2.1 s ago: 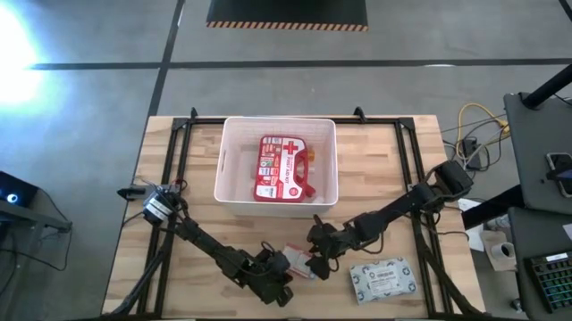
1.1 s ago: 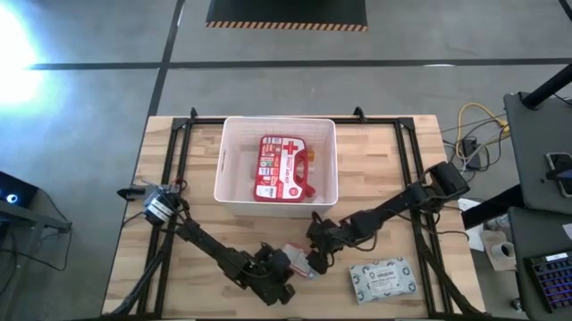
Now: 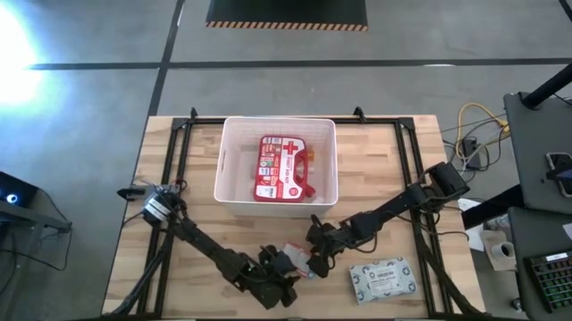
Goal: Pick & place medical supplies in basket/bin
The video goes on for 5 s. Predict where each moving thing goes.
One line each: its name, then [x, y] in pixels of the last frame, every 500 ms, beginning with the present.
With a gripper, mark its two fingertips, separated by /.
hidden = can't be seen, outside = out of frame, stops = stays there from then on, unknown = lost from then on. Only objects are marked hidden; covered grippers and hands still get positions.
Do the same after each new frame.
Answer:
small red medicine box: [298, 260] [293, 259] [294, 259] [291, 258] [289, 258] [290, 196] [307, 171] [314, 182] stops
white patterned packet: [382, 280] [382, 280] [382, 280] [382, 280] [382, 280] [382, 280] [382, 280] [382, 280] [382, 280] [380, 279] [369, 276]
robot's left gripper: [297, 268]/[301, 275] [287, 266]/[291, 272] [286, 267]/[289, 274] [285, 267]/[289, 273] [292, 272]/[296, 279] [276, 280]/[280, 289] [277, 275]/[281, 284] [276, 269]/[280, 277] stops
robot's right gripper: [307, 262]/[310, 252] [302, 264]/[305, 254] [298, 255]/[302, 244] [290, 267]/[294, 258] [289, 264]/[289, 262] [283, 196]/[283, 195] [296, 157]/[301, 150] [326, 214]/[328, 194] [390, 276]/[383, 255] [394, 296]/[386, 271] [354, 295]/[348, 271]

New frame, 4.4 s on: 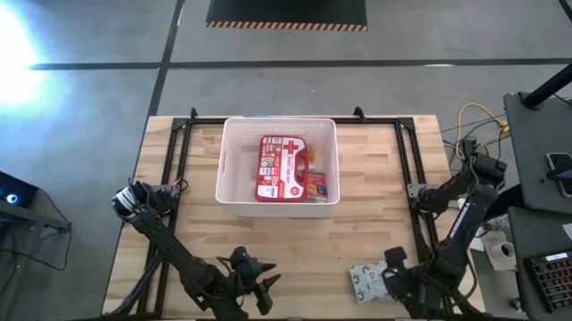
white patterned packet: [382, 280] [372, 276] [361, 273] [348, 271] [326, 277] [313, 280] [313, 280] [313, 279] [315, 277] [315, 277] [310, 279]
robot's left gripper: [276, 265]/[281, 273] [277, 266]/[281, 274] [277, 268]/[282, 275] [277, 269]/[282, 276] [273, 284]/[278, 289] [285, 276]/[290, 280] [299, 277]/[303, 283] [295, 262]/[300, 268] [290, 263]/[295, 268] [298, 265]/[302, 272] [301, 270]/[303, 276]
robot's right gripper: [395, 300]/[385, 275] [364, 287]/[360, 263] [338, 279]/[337, 256] [376, 255]/[382, 243] [346, 287]/[349, 274] [335, 288]/[339, 274] [329, 286]/[336, 277] [327, 278]/[335, 272] [330, 283]/[338, 275] [343, 274]/[352, 265] [338, 279]/[347, 270]

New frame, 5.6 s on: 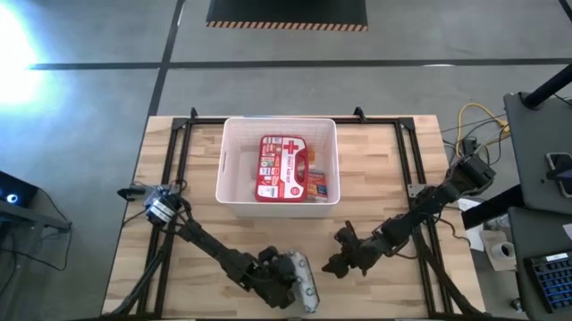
white patterned packet: [301, 282] [301, 282] [308, 283] [309, 286] [309, 284] [304, 255] [294, 194] [289, 156] stops
robot's left gripper: [293, 272]/[295, 278] [294, 272]/[297, 278] [300, 275]/[302, 280] [291, 274]/[293, 280] [261, 261]/[263, 267] [235, 245]/[237, 250] [238, 243]/[240, 248] [240, 239]/[242, 244] [246, 230]/[246, 237] [233, 231]/[230, 239] [208, 204]/[207, 206]
robot's right gripper: [322, 270]/[331, 263] [312, 276]/[319, 265] [309, 278]/[319, 265] [299, 288]/[314, 276] [300, 284]/[315, 272] [277, 230]/[284, 224] [275, 142]/[290, 138] [303, 160]/[319, 148] [333, 232]/[338, 206] [305, 252]/[298, 230] [345, 214]/[338, 196]

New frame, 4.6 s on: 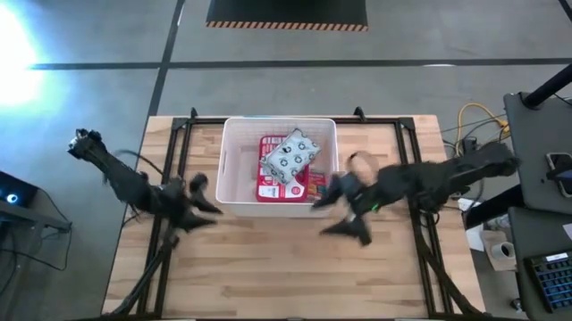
small red medicine box: [316, 185] [316, 185] [323, 183] [329, 182] stops
white patterned packet: [290, 156] [290, 156] [295, 156] [301, 157] [307, 159] stops
white plastic basket: [278, 166] [278, 166] [287, 167] [294, 168] stops
red first aid kit: [282, 169] [282, 169] [289, 169] [294, 170] stops
robot's left gripper: [224, 217]/[221, 224] [211, 216]/[210, 218] [228, 194]/[228, 194] [240, 183]/[240, 183] [221, 183]/[221, 183] [205, 178]/[205, 178] [213, 180]/[213, 180] [222, 179]/[222, 179] [226, 183]/[226, 183] [230, 189]/[230, 189] [231, 190]/[231, 190]
robot's right gripper: [317, 233]/[309, 211] [348, 216]/[340, 198] [357, 190]/[350, 171] [376, 200]/[359, 180] [388, 194]/[375, 177] [390, 193]/[378, 177] [384, 198]/[373, 180] [371, 206]/[363, 188] [368, 208]/[361, 191] [365, 208]/[360, 191] [364, 205]/[360, 188]

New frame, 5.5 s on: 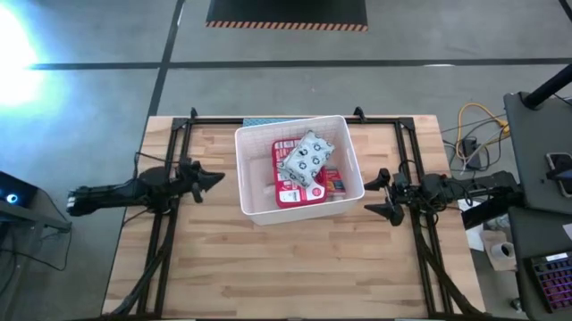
robot's left gripper: [225, 175]/[225, 175] [225, 175]/[225, 175] [226, 180]/[226, 180] [227, 185]/[227, 185] [227, 195]/[227, 195] [227, 195]/[227, 195] [231, 198]/[231, 198] [233, 201]/[233, 201] stops

